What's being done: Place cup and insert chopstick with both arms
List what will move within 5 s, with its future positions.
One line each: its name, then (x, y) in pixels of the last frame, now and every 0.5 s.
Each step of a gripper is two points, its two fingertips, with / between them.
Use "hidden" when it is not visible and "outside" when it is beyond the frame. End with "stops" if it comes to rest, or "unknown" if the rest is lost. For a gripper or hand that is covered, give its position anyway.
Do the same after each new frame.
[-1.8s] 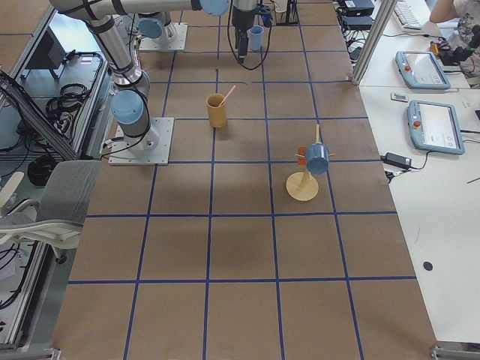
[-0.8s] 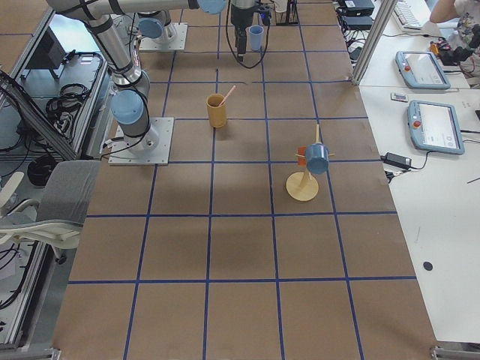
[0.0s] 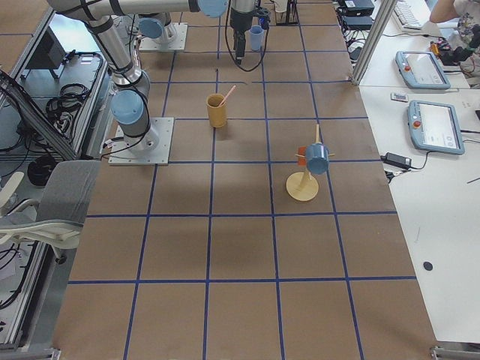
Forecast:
robot's left gripper: outside outside outside outside outside (251, 4)/(253, 13) (242, 25)/(243, 34) (251, 23)/(252, 32) (254, 27)/(255, 36) (254, 34)/(254, 40) (255, 37)/(255, 37)
robot's right gripper: (236, 51)/(238, 64) (236, 51)/(237, 64) (236, 53)/(237, 66) (238, 59)/(240, 71) (245, 64)/(248, 76) (246, 72)/(248, 84) (237, 81)/(236, 93) (233, 86)/(231, 95) (232, 90)/(231, 93) stops

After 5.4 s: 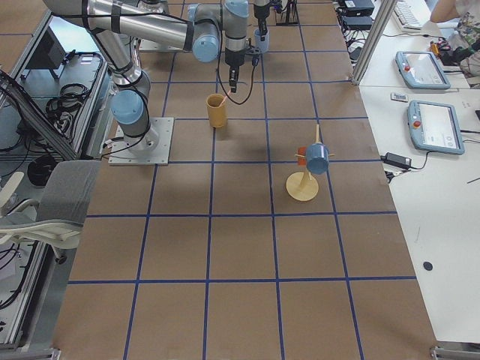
light blue cup: (262, 40) (262, 53) (263, 66) (263, 73) stops
pink chopstick: (223, 102) (223, 97) (224, 93) (229, 84) (239, 72) (248, 60) (255, 55) (263, 50) (269, 46) (270, 58) (270, 69)
robot's left gripper: (262, 39)/(262, 40) (272, 57)/(272, 57) (266, 68)/(266, 68) (265, 68)/(266, 70) (268, 39)/(271, 48) (254, 8)/(257, 16) outside/(246, 3) outside stops
robot's right gripper: (234, 90)/(234, 92) (236, 87)/(236, 89) (238, 79)/(238, 81) (240, 69)/(240, 70) (249, 54)/(249, 55) (265, 41)/(265, 43) (279, 30)/(279, 32) (277, 20)/(277, 22) (277, 26)/(277, 28) (277, 32)/(276, 34) (276, 28)/(275, 40)

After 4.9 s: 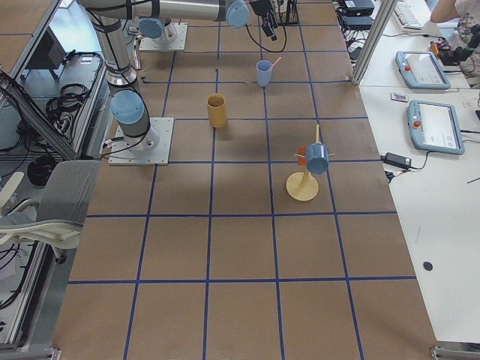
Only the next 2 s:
robot's right gripper: (276, 29)/(275, 40) (270, 29)/(270, 42) (257, 39)/(258, 50) (256, 44)/(257, 56) (252, 45)/(255, 57)

